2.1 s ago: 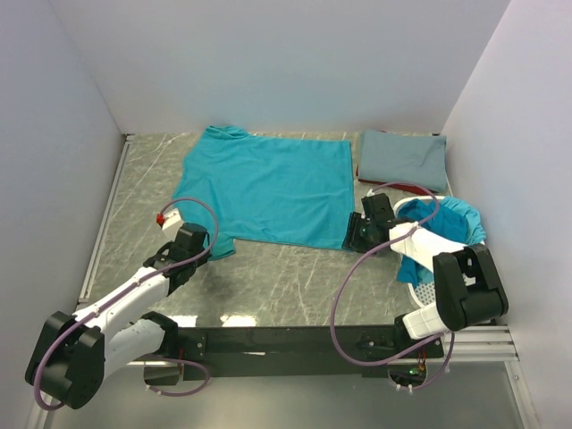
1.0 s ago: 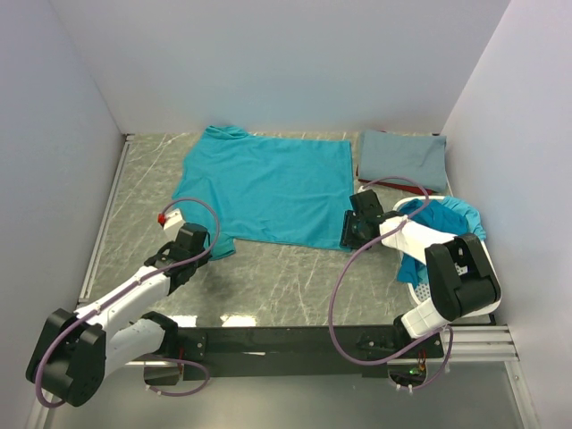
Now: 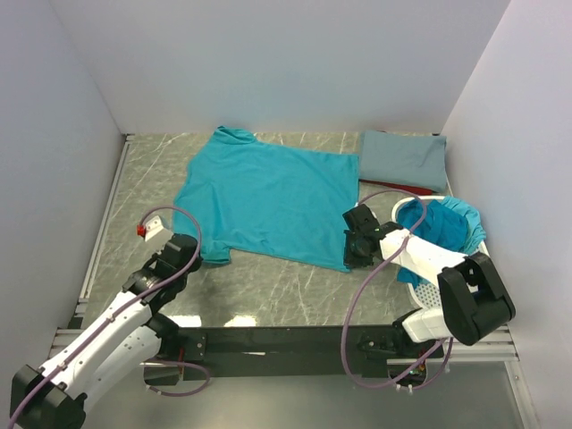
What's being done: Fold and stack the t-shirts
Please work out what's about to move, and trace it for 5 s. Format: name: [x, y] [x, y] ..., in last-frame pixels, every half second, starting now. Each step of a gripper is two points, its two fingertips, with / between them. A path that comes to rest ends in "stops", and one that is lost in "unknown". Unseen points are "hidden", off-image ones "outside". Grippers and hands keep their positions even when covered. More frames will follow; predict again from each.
teal t-shirt: [270, 200] [272, 200] [274, 193] [278, 187] [277, 184] [275, 183] [273, 182] [272, 182] [271, 183] [270, 191] [267, 202]
robot's left gripper: [191, 252]/[191, 252] [203, 234]/[203, 234] [214, 196]/[214, 196] [215, 172]/[215, 172] [213, 168]/[213, 168] [208, 164]/[208, 164] [208, 161]/[208, 161] [196, 164]/[216, 150] [207, 188]/[226, 174] [204, 201]/[221, 185] [194, 225]/[212, 207]
robot's right gripper: [348, 266]/[348, 266] [348, 258]/[348, 258] [350, 234]/[350, 234] [351, 213]/[351, 213] [356, 210]/[356, 210] [356, 206]/[356, 206] [354, 200]/[354, 200] [352, 189]/[368, 194] [331, 203]/[346, 206] [331, 215]/[345, 219] [329, 234]/[343, 237]

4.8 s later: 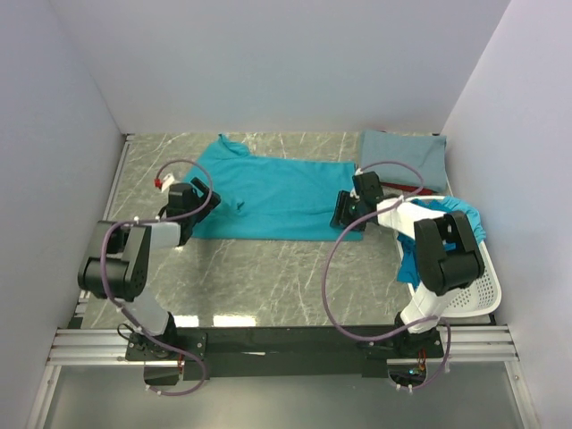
teal t-shirt: [269, 195] [266, 208] [266, 209] [264, 213] [263, 227] [263, 234] stops
robot's left gripper: [200, 212]/[218, 196] [189, 219]/[208, 202] [208, 216]/[230, 204] [207, 229]/[229, 216] [205, 246]/[227, 231] [202, 247]/[225, 232] [184, 199]/[207, 183] [196, 174]/[217, 162] [201, 176]/[221, 164] [201, 171]/[221, 159] [204, 166]/[220, 157]
robot's right gripper: [331, 225]/[344, 228] [333, 238]/[348, 241] [321, 218]/[336, 220] [321, 225]/[335, 228] [321, 238]/[335, 241] [326, 248]/[341, 252] [322, 187]/[338, 190] [345, 192]/[357, 195] [348, 190]/[359, 193] [352, 194]/[356, 195] [353, 195]/[354, 195]

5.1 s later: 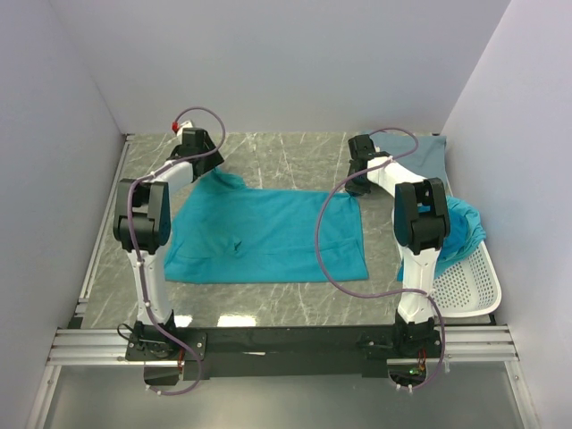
teal t-shirt: [263, 234] [263, 234] [263, 234] [263, 234] [263, 233] [261, 208] [260, 209] [260, 213] stops
robot's left gripper: [204, 168]/[220, 160] [208, 172]/[220, 165] [213, 169]/[217, 167] [215, 166]/[215, 166] [214, 163]/[214, 163] [211, 133]/[211, 133] [203, 161]/[203, 161] [194, 185]/[194, 185] [188, 199]/[188, 199] [172, 203]/[188, 191] [192, 208]/[209, 197]
robot's right gripper: [353, 195]/[353, 195] [353, 195]/[353, 195] [353, 195]/[353, 195] [353, 194]/[353, 194] [353, 193]/[353, 193] [351, 170]/[351, 170] [348, 178]/[348, 178] [348, 188]/[348, 188] [349, 197]/[349, 197] [348, 200]/[359, 202] [338, 196]/[348, 197]

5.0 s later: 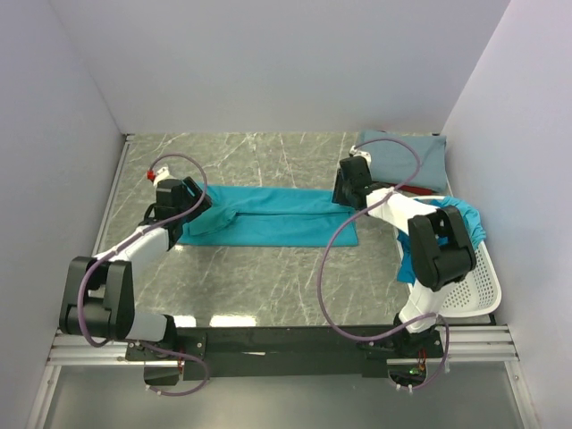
robot's left gripper: [193, 208]/[209, 198] [211, 208]/[228, 200] [197, 193]/[215, 183] [171, 189]/[186, 176] [173, 190]/[187, 177] [179, 187]/[187, 179] [178, 185]/[178, 185] [165, 193]/[180, 176] [190, 191]/[211, 176] [204, 204]/[223, 189] [207, 196]/[227, 182]
robot's right gripper: [337, 197]/[348, 198] [336, 209]/[346, 210] [336, 209]/[347, 211] [345, 204]/[357, 207] [347, 201]/[359, 205] [347, 200]/[353, 202] [353, 202]/[353, 202] [350, 201]/[358, 203] [337, 191]/[346, 193] [321, 208]/[330, 209] [322, 222]/[330, 223]

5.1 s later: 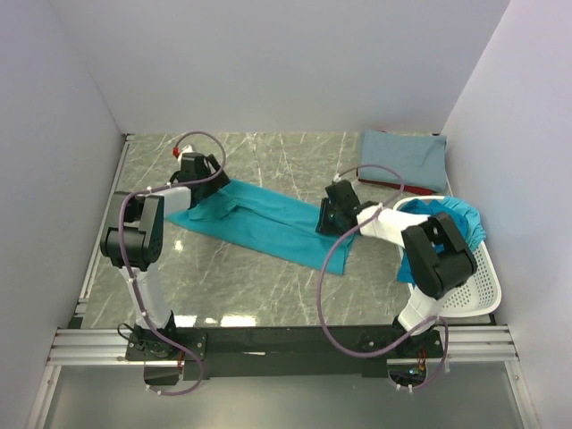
teal t-shirt: [262, 223] [265, 240] [263, 244] [264, 238] stops
robot's left gripper: [208, 192]/[229, 180] [227, 183]/[249, 174] [254, 178]/[275, 173] [271, 173]/[291, 170] [272, 154]/[296, 154] [222, 225]/[250, 219] [226, 281]/[254, 275] [226, 301]/[254, 291] [225, 304]/[252, 294] [223, 308]/[248, 301] [232, 311]/[243, 307]
robot's right gripper: [317, 231]/[325, 233] [298, 266]/[307, 267] [272, 283]/[281, 282] [267, 285]/[275, 284] [268, 279]/[277, 276] [293, 287]/[304, 285] [300, 305]/[310, 303] [302, 309]/[313, 306] [300, 313]/[310, 311] [296, 315]/[301, 313] [296, 314]/[300, 313]

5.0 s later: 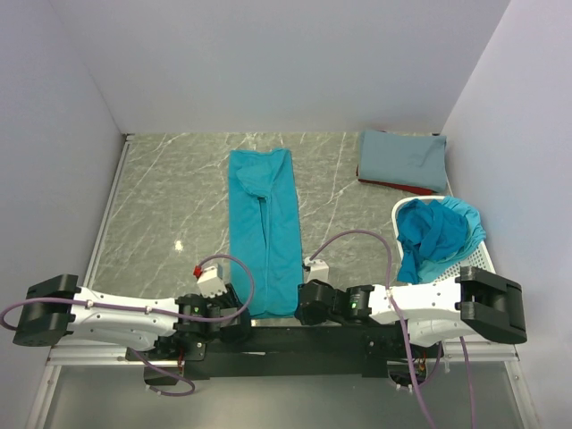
teal t-shirt: [265, 235] [265, 235] [265, 227] [264, 214] [263, 206] [262, 200] [260, 194] stops
robot's left gripper: [232, 311]/[243, 307] [240, 309]/[240, 309] [240, 290]/[240, 290] [231, 254]/[231, 254] [232, 222]/[232, 222] [237, 201]/[237, 201] [223, 192]/[241, 181] [214, 218]/[234, 207] [216, 233]/[235, 224] [216, 242]/[234, 232] [214, 242]/[232, 233]
robot's right gripper: [296, 314]/[300, 313] [298, 314]/[298, 314] [299, 295]/[299, 295] [298, 261]/[298, 261] [293, 226]/[293, 226] [290, 203]/[290, 203] [285, 184]/[295, 184] [292, 202]/[302, 202] [290, 234]/[301, 234] [289, 239]/[300, 239] [291, 240]/[295, 240]

